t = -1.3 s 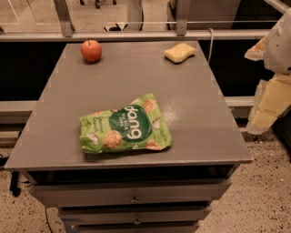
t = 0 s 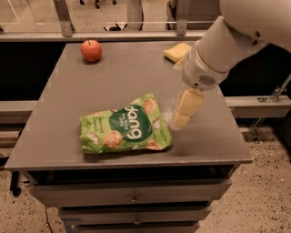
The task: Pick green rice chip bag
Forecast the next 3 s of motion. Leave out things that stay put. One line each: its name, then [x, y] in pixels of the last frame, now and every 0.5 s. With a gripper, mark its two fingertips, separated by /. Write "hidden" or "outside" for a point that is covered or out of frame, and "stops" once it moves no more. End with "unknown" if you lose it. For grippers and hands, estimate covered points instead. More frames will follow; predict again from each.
green rice chip bag: [126, 127] [126, 127] [126, 127] [124, 128] [122, 129] [121, 126] [121, 116]
robot gripper: [176, 127]/[175, 67] [152, 137]/[151, 79] [132, 145]/[132, 88] [124, 143]/[124, 96] [117, 141]/[116, 105] [112, 135]/[112, 107] [114, 122]/[115, 96]

